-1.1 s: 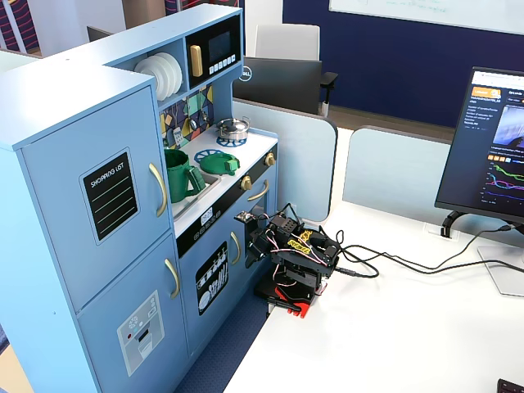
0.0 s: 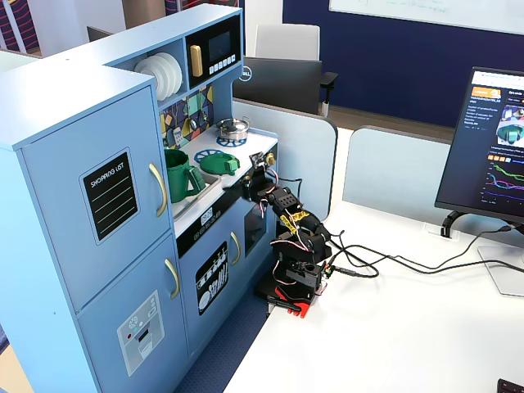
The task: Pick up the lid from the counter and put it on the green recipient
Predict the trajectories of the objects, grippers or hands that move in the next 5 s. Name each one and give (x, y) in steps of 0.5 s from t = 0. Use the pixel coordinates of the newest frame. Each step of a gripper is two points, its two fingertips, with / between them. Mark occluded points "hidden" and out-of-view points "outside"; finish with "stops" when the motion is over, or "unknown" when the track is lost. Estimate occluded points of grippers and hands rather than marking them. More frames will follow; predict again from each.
green lid: (219, 164) (219, 164) (219, 164) (217, 162) (209, 153) (189, 137) (177, 143) (172, 152) stops
black robot gripper: (222, 189)/(224, 188) (223, 175)/(229, 172) (218, 168)/(233, 162) (215, 165)/(228, 161) (214, 155)/(221, 151) (197, 139)/(205, 135) (183, 144)/(191, 140) (178, 152)/(187, 147) (176, 156)/(187, 149) (180, 157)/(193, 145) (217, 223)/(221, 216)

